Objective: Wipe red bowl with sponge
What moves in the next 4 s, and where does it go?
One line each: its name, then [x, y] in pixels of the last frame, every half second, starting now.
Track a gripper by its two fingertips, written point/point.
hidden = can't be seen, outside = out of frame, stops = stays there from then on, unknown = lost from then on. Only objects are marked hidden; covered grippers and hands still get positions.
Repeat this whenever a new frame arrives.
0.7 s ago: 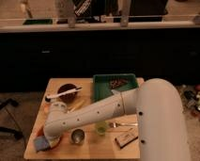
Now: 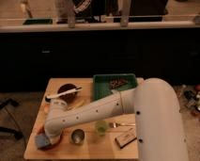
blue sponge: [43, 141] [41, 143] [39, 145] [37, 146] [37, 143] [37, 141] [41, 141] [45, 142] [46, 138]
robot's right gripper: [49, 138]/[48, 136] [52, 133]/[50, 131] [43, 135]/[41, 133] [47, 143]/[45, 141] [51, 136]/[49, 134] [45, 135]/[44, 132] [43, 142]/[42, 140] [52, 138]/[51, 136] [51, 133]/[50, 131]

